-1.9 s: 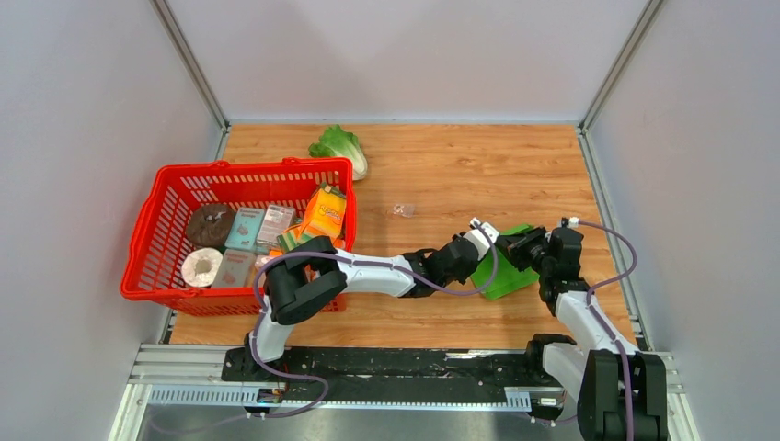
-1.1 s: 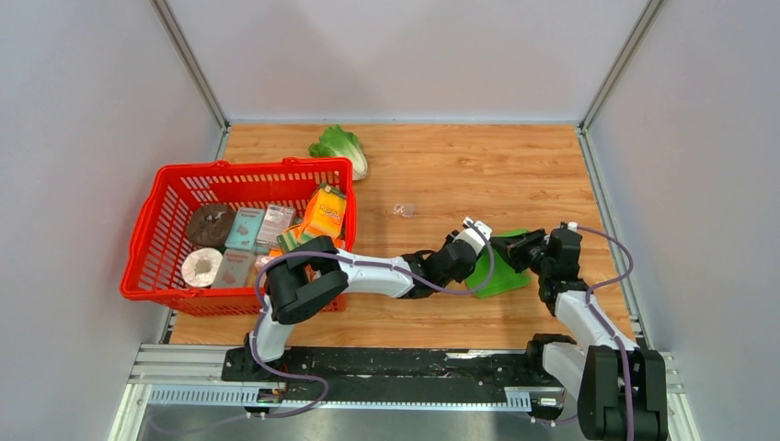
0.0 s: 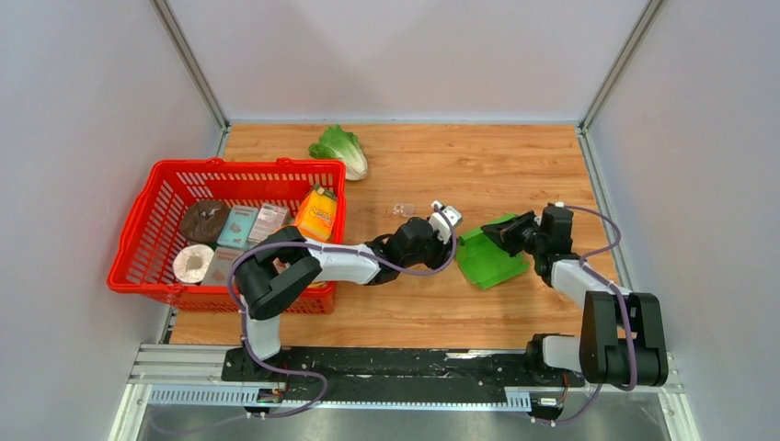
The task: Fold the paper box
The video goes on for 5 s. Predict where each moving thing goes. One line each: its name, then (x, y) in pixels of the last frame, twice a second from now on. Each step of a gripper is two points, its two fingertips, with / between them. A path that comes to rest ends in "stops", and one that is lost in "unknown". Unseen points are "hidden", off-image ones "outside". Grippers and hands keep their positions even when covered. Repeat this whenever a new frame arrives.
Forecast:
green paper box: (492, 252) (495, 252) (497, 255) (496, 255) (495, 255) (494, 255) (493, 255) (489, 256) (482, 260) (479, 263) (474, 264)
robot's left gripper: (444, 245)/(455, 255) (455, 245)/(462, 252) (458, 240)/(468, 249) (460, 239)/(465, 242) (446, 253)/(456, 261) (455, 244)/(464, 251) (457, 237)/(461, 239) (456, 235)/(458, 237) (452, 235)/(453, 235) (447, 242)/(449, 243) (445, 237)/(445, 237)

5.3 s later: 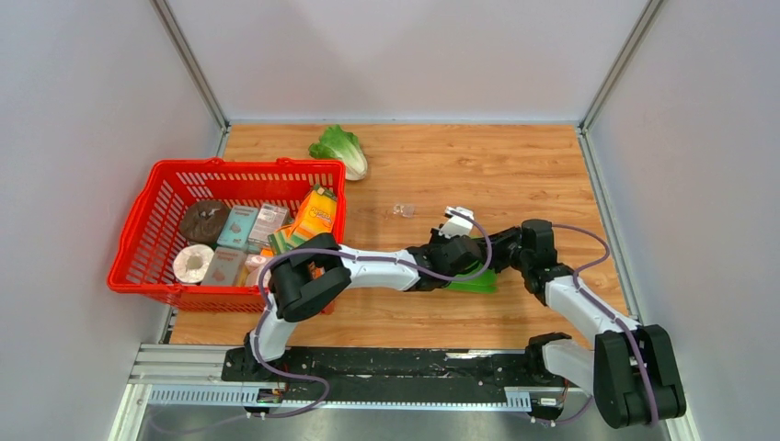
green paper box: (469, 264) (463, 264) (455, 267) (455, 267) (452, 267) stops
robot's left gripper: (439, 242)/(440, 242) (434, 239)/(434, 239) (425, 244)/(425, 244) (424, 244)/(424, 244) stops
robot's right gripper: (469, 240)/(470, 246) (472, 251)/(492, 266) (476, 241)/(490, 248) (466, 242)/(476, 248) (468, 242)/(469, 243) (472, 246)/(488, 255) (480, 266)/(480, 266) (482, 260)/(482, 260) (474, 255)/(474, 255) (465, 254)/(465, 254) (476, 253)/(481, 255)

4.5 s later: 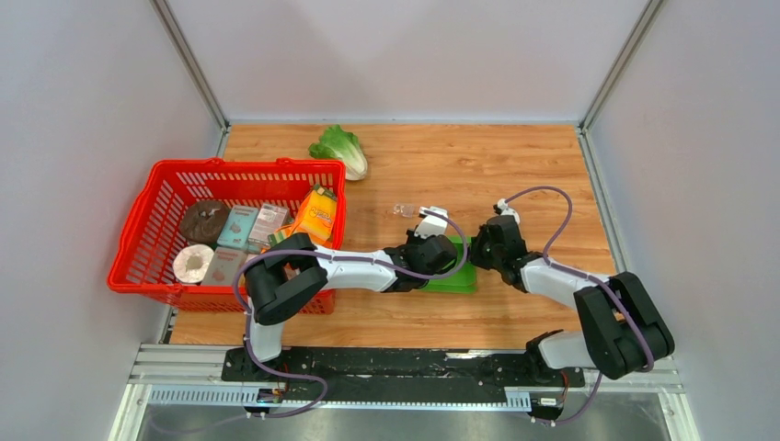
robot's right gripper: (465, 253)/(465, 253) (476, 252)/(482, 254) (479, 249)/(492, 252) (475, 240)/(495, 243) (480, 239)/(484, 239) (478, 247)/(478, 247) (459, 259)/(459, 259) (457, 256)/(469, 258) (474, 262)/(488, 262) (456, 249)/(465, 248) (454, 253)/(475, 251)

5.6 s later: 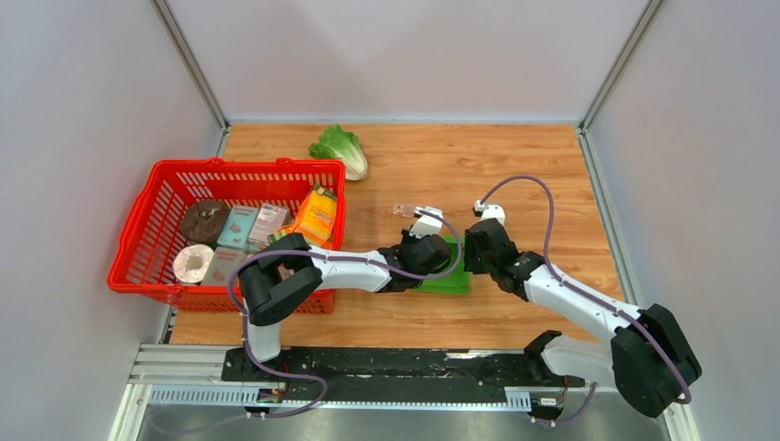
green paper box: (442, 264) (442, 263) (441, 261) (440, 263) (441, 268) (440, 269) (438, 270) (439, 271) (437, 270) (433, 268) (426, 268)
robot's left gripper: (414, 246)/(414, 246) (413, 245)/(413, 245) (412, 245)/(412, 245) (412, 249)/(412, 249) (414, 249)/(414, 249) (413, 248)/(413, 248) (402, 255)/(411, 259) (421, 269)/(429, 276) (436, 307)/(441, 317) (438, 290)/(445, 308) (439, 290)/(442, 307)
robot's right gripper: (466, 258)/(475, 257) (455, 246)/(462, 245) (459, 243)/(459, 243) (459, 240)/(460, 240) (459, 257)/(483, 261) (463, 254)/(475, 255) (462, 261)/(489, 268) (461, 290)/(482, 298) (460, 290)/(465, 292) (463, 291)/(463, 291) (457, 293)/(457, 293)

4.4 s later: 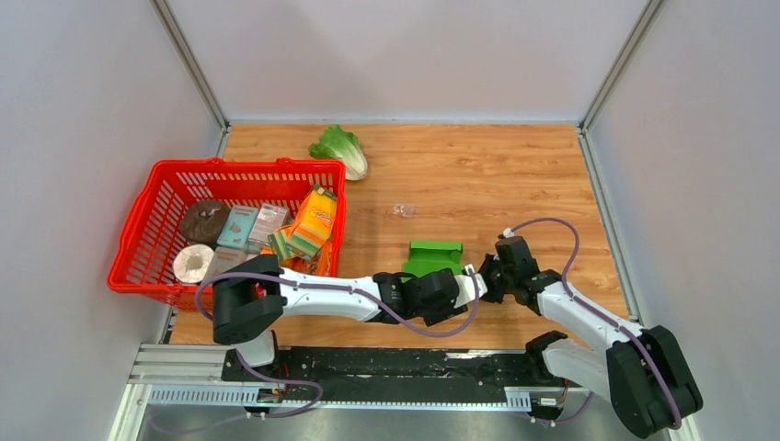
green paper box: (434, 268) (427, 268) (425, 267) (422, 270) (421, 255) (415, 272) (414, 271) (414, 274) (420, 278) (434, 271) (433, 269)
robot's left gripper: (437, 292)/(444, 309) (439, 290)/(443, 307) (437, 296)/(437, 300) (438, 298)/(438, 298) (444, 257)/(444, 257) (429, 248)/(430, 247) (398, 234)/(419, 233) (358, 242)/(376, 248) (351, 248)/(369, 255) (387, 258)/(394, 262) (388, 262)/(401, 270)
robot's right gripper: (463, 291)/(463, 291) (458, 293)/(458, 293) (455, 294)/(455, 294) (456, 282)/(466, 292) (478, 257)/(504, 271) (458, 281)/(486, 290) (432, 293)/(461, 288) (418, 257)/(438, 254) (436, 266)/(439, 265) (448, 251)/(448, 251) (443, 246)/(457, 233)

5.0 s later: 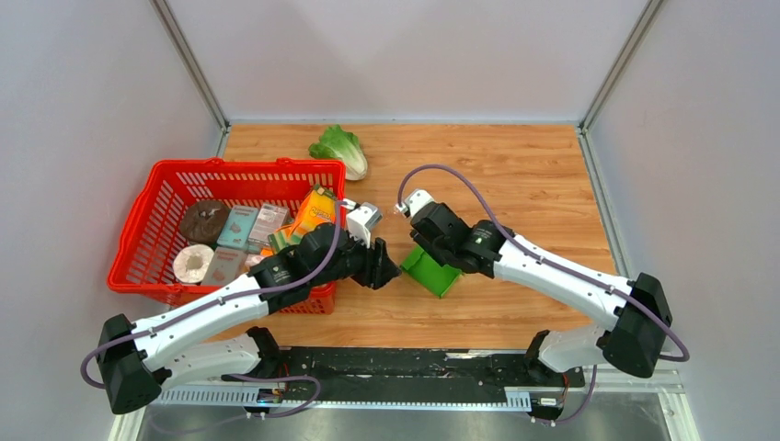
robot's left gripper: (388, 262)/(401, 270) (380, 243)/(394, 250) (371, 239)/(383, 244) (399, 267)/(407, 272) (397, 268)/(412, 274) (400, 259)/(414, 263) (405, 258)/(413, 261) (403, 261)/(411, 263) (405, 268)/(407, 269) (403, 264)/(406, 265) (401, 260)/(408, 263)
robot's right gripper: (442, 246)/(456, 233) (437, 296)/(441, 294) (435, 302)/(435, 302) (454, 286)/(461, 285) (461, 283)/(476, 284) (456, 276)/(467, 278) (453, 280)/(461, 281) (452, 279)/(458, 279) (450, 278)/(455, 279) stops

